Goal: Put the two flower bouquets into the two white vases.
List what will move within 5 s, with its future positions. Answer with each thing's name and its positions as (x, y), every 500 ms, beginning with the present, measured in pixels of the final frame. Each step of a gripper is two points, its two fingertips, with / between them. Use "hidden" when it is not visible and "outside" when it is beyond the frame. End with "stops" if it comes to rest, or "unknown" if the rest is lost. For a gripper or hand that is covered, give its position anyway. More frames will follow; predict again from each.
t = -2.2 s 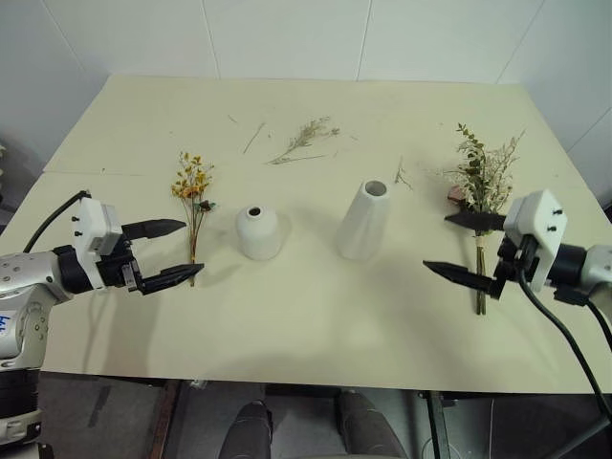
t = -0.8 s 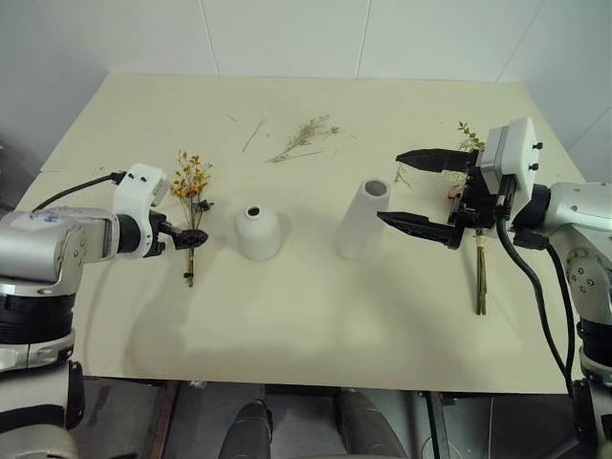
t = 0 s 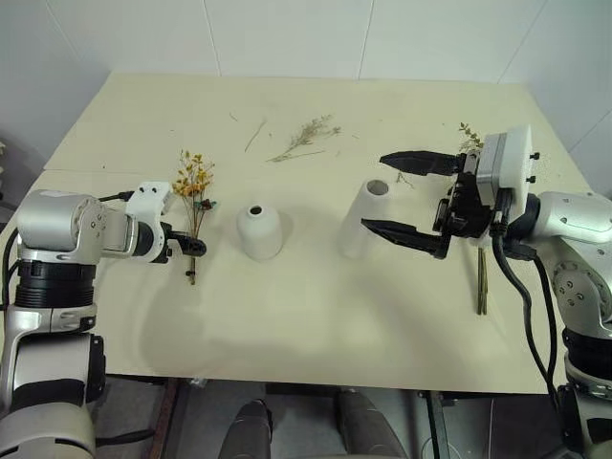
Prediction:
yellow dried flower bouquet: (193, 207) (190, 206) (159, 164) (133, 74) (197, 67) (230, 69) (241, 76) (248, 89) (252, 103) (262, 117) (264, 137)
left gripper: (195, 245)/(207, 250) (193, 249)/(197, 251) (175, 221)/(177, 224) (173, 158)/(176, 162) (220, 158)/(222, 163) (247, 162)/(250, 166) (260, 165)/(263, 170) (266, 171)/(269, 175) (267, 180)/(270, 185) (269, 181)/(274, 190) (266, 180)/(280, 205)
right gripper: (380, 160)/(361, 221) (374, 173)/(362, 239) (379, 171)/(366, 237) (394, 163)/(376, 227) (396, 162)/(375, 224) (397, 160)/(374, 222) (397, 159)/(372, 220) (397, 158)/(371, 219) (397, 157)/(371, 217) (397, 156)/(371, 215) (397, 154)/(370, 212)

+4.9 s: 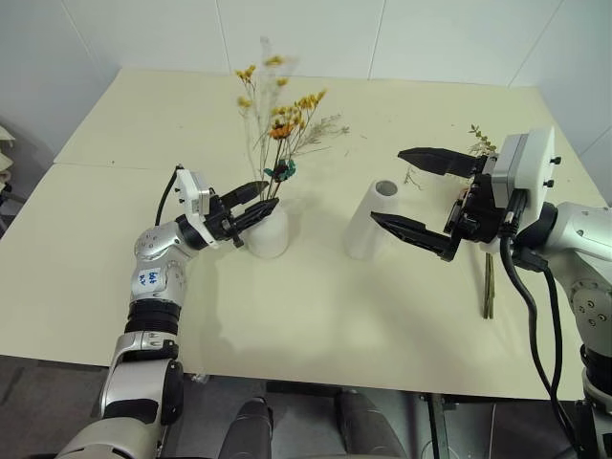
yellow dried flower bouquet: (274, 140) (265, 137) (266, 137) (260, 136) (256, 135) (251, 135) stops
pink rose and greenery bouquet: (482, 203) (482, 203) (482, 203) (482, 203) (475, 203) (457, 174) (482, 51) (456, 41) (446, 46) (450, 60) (454, 73)
left gripper: (269, 183)/(279, 199) (253, 184)/(260, 222) (242, 191)/(241, 243) (247, 212)/(246, 265) (251, 225)/(250, 281) (252, 213)/(250, 271) (248, 199)/(248, 252) (257, 200)/(259, 249) (259, 200)/(262, 247) (253, 200)/(259, 246) (247, 200)/(256, 245)
right gripper: (398, 155)/(370, 213) (457, 150)/(423, 198) (514, 157)/(475, 191) (496, 209)/(471, 225) (479, 251)/(467, 255) (466, 223)/(462, 235) (446, 125)/(442, 129) (409, 106)/(404, 111) (396, 111)/(386, 120) (403, 128)/(384, 144) (409, 144)/(382, 168)

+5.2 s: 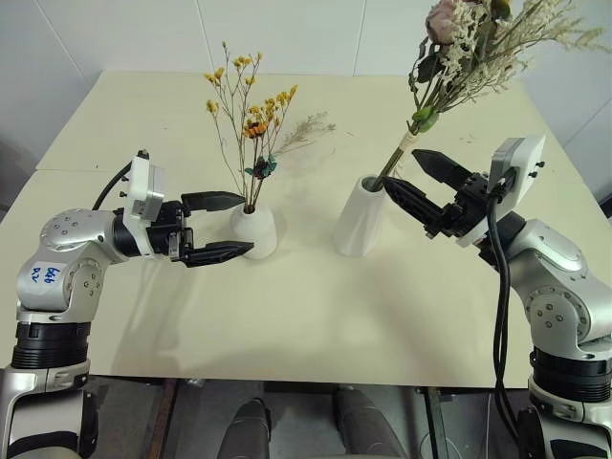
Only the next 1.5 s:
pink rose and greenery bouquet: (455, 78) (447, 78) (406, 93) (379, 120)
right gripper: (412, 151)/(382, 178) (405, 139)/(373, 161) (389, 144)/(358, 167) (379, 167)/(351, 191)

